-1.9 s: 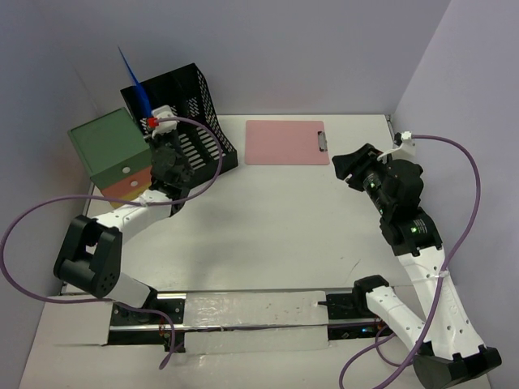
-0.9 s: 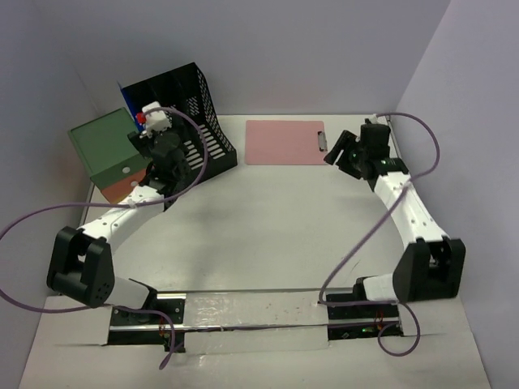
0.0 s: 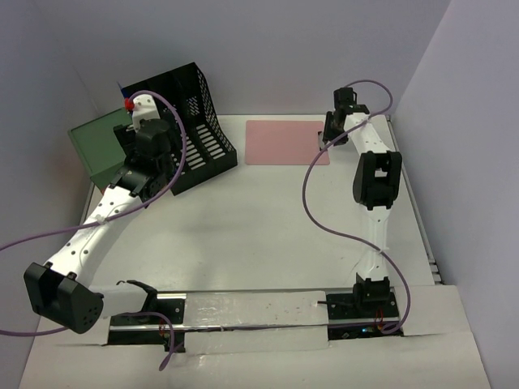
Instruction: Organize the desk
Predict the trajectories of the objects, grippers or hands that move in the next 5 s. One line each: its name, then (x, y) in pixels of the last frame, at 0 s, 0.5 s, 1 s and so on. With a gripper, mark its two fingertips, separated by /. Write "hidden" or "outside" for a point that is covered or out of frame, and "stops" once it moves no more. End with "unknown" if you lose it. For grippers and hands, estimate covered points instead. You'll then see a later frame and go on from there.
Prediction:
pink clipboard: (286, 143) (287, 143) (288, 143) (288, 143) (288, 143) (288, 153) (284, 163) (279, 175) (273, 180) stops
robot's left gripper: (135, 139)/(165, 130) (133, 142)/(164, 133) (132, 142)/(163, 134) (133, 143)/(164, 136) (134, 144)/(165, 136) (135, 144)/(166, 137) (161, 148)/(191, 155) (258, 180)/(266, 208) (289, 195)/(292, 218) (297, 190)/(299, 208) (281, 186)/(288, 207)
robot's right gripper: (325, 144)/(333, 145) (311, 145)/(319, 144) (311, 148)/(319, 147) (315, 139)/(322, 138) (317, 146)/(323, 146) (321, 150)/(321, 150) (324, 180)/(324, 180) (315, 183)/(315, 183) (308, 187)/(308, 187) (309, 181)/(309, 181) (318, 172)/(324, 174)

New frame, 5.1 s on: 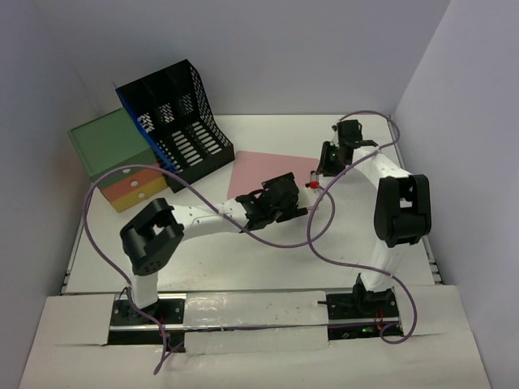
pink clipboard: (275, 179) (275, 179) (275, 180) (276, 181) (276, 186) (277, 186) (275, 186) (277, 185) (267, 169) (250, 130) (217, 80)
robot's left gripper: (278, 184)/(286, 205) (252, 184)/(262, 205) (250, 183)/(261, 204) (252, 183)/(261, 205) (279, 197)/(280, 223) (291, 197)/(293, 221) (290, 200)/(291, 207) (296, 195)/(296, 195) (285, 173)/(285, 173) (261, 119)/(261, 119) (229, 62)/(229, 62)
robot's right gripper: (317, 174)/(323, 175) (313, 177)/(316, 177) (311, 179)/(313, 179) (312, 179)/(312, 179) (310, 180)/(310, 180) (311, 176)/(311, 176) (309, 177)/(309, 177) (314, 173)/(315, 174) (314, 129)/(334, 134) (325, 119)/(346, 125) (321, 117)/(340, 124)

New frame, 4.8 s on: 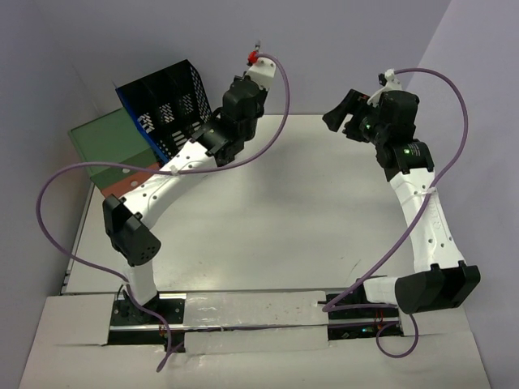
pink clipboard: (242, 101) (188, 57) (170, 65) (176, 62) (177, 72) (182, 83) (181, 86) (180, 85) (180, 86) (179, 97) (179, 101)
robot's left gripper: (249, 88)/(249, 88) (183, 35)/(183, 35) (173, 52)/(173, 52) (179, 49)/(179, 49) (183, 61)/(183, 61) (198, 77)/(198, 77) (193, 75)/(193, 75) (191, 81)/(191, 81) (190, 85)/(190, 85) (189, 102)/(189, 102) (188, 112)/(207, 112)
robot's right gripper: (324, 116)/(344, 123) (318, 121)/(338, 128) (320, 127)/(340, 134) (322, 136)/(344, 141) (328, 144)/(351, 147) (323, 149)/(346, 152) (296, 148)/(318, 147) (244, 57)/(264, 56) (211, 74)/(229, 75) (212, 82)/(230, 82) (221, 95)/(240, 94)

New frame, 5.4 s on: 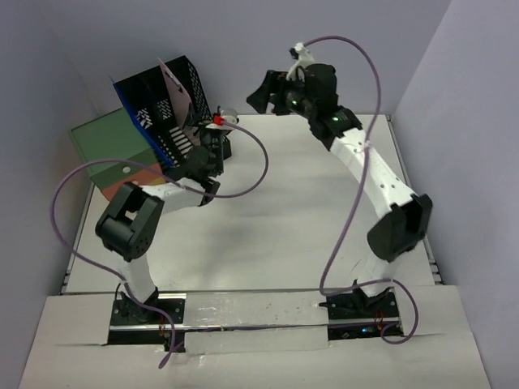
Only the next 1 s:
pink clipboard: (179, 101) (172, 110) (169, 114)
robot's left gripper: (192, 103)/(217, 106) (118, 127)/(151, 123) (119, 184)/(150, 186)
robot's right gripper: (247, 99)/(267, 98) (294, 138)/(315, 139) (310, 178)/(332, 180)

